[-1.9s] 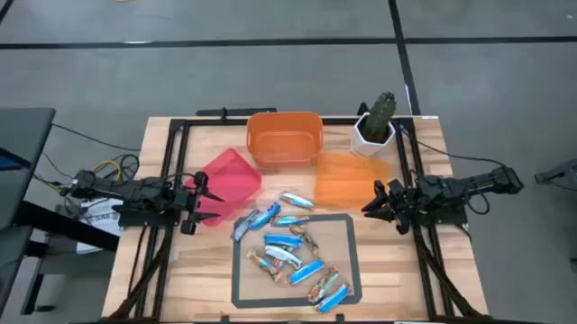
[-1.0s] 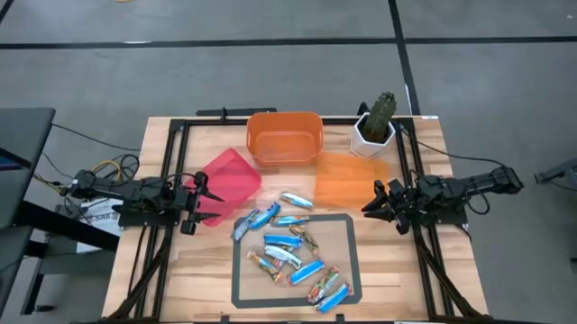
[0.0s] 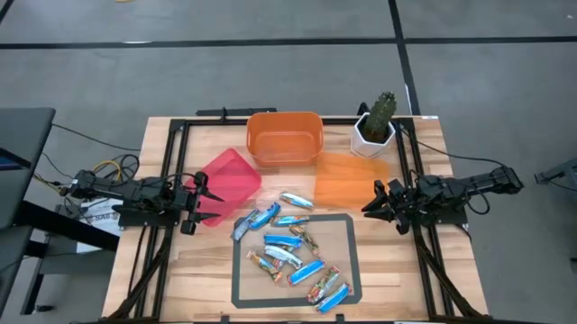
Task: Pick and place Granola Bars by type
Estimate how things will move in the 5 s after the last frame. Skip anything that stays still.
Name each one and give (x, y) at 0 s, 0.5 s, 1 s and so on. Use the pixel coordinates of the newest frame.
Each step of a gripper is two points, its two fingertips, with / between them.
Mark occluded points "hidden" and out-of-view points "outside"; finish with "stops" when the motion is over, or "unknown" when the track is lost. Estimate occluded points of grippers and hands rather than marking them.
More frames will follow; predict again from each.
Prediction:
robot's left gripper: (224, 202)/(221, 214) (224, 202)/(221, 214) (224, 201)/(221, 213) (230, 186)/(230, 198) (252, 199)/(253, 211) (261, 216)/(262, 225) (263, 215)/(264, 224) (263, 214)/(264, 223) (266, 215)/(267, 224) (266, 218)/(267, 221) (270, 218)/(270, 219)

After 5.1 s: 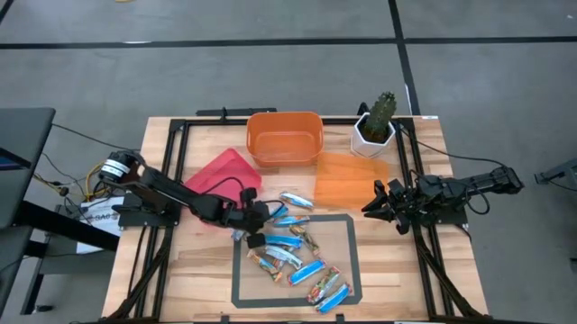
blue granola bar: (274, 216) (280, 197) (275, 165) (269, 133) (265, 116) (275, 131) (276, 140) (275, 145) stops
robot's left gripper: (271, 216)/(271, 217) (278, 198)/(278, 199) (275, 179)/(276, 180) (270, 141)/(271, 142) (266, 122)/(267, 122) (275, 137)/(275, 137) (273, 136)/(276, 137) (278, 133)/(282, 136) (276, 132)/(281, 137) (282, 185)/(282, 193) (261, 220)/(262, 228)

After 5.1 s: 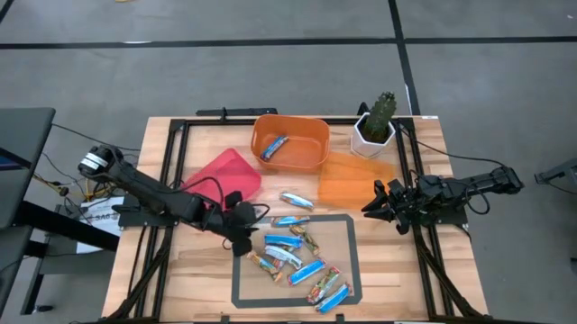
blue and silver granola bar: hidden hidden hidden hidden (246, 224) hidden hidden (263, 191) (269, 160) (274, 149) (280, 143)
robot's left gripper: (257, 220)/(259, 228) (248, 226)/(251, 233) (244, 220)/(247, 227) (243, 218)/(247, 227) (245, 221)/(249, 230) (247, 224)/(248, 227) (253, 223)/(253, 224) (270, 191)/(271, 193) (272, 153)/(273, 154) (273, 151)/(274, 152) (282, 134)/(283, 135)

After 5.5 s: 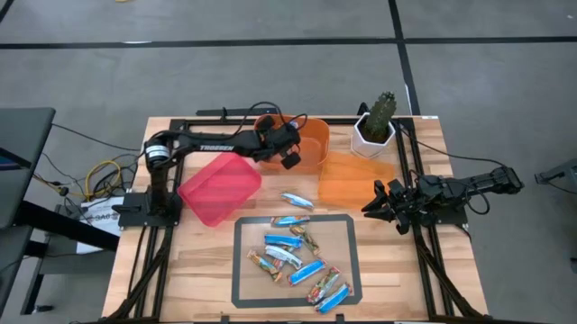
blue and silver granola bar: (287, 136) hidden hidden hidden (285, 149) stops
robot's left gripper: (287, 138)/(287, 139) (285, 141)/(286, 143) (283, 141)/(285, 144) (290, 144)/(293, 148) (295, 174)/(297, 179) (295, 218)/(294, 223) (286, 249)/(285, 255) (285, 242)/(283, 251) (284, 236)/(282, 246) (280, 234)/(278, 243) (280, 234)/(279, 241)

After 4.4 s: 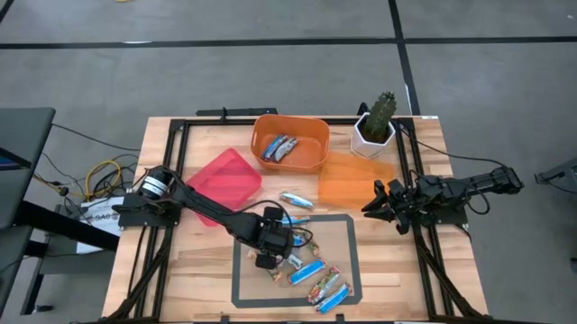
blue granola bar: (283, 240) (285, 239) (288, 239) (304, 238) (319, 232) (323, 205) (312, 162) (296, 125) (294, 135) (294, 145) (299, 155)
robot's left gripper: (280, 234)/(279, 243) (280, 233)/(279, 242) (281, 238)/(281, 238) (299, 240)/(299, 240) (317, 229)/(317, 230) (317, 213)/(317, 213) (307, 151)/(307, 152) (290, 132)/(291, 132) (287, 143)/(287, 143) (286, 148)/(286, 149) (286, 148)/(289, 151)

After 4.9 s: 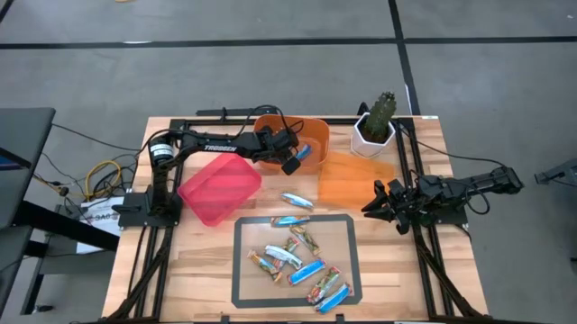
robot's left gripper: (285, 147)/(288, 151) (296, 149)/(299, 153) (308, 172)/(309, 177) (301, 217)/(299, 223) (294, 224)/(293, 231) (286, 215)/(286, 228) (288, 215)/(288, 227) (290, 214)/(290, 225) (291, 218)/(291, 220) (294, 218)/(294, 219) (299, 205)/(300, 206)

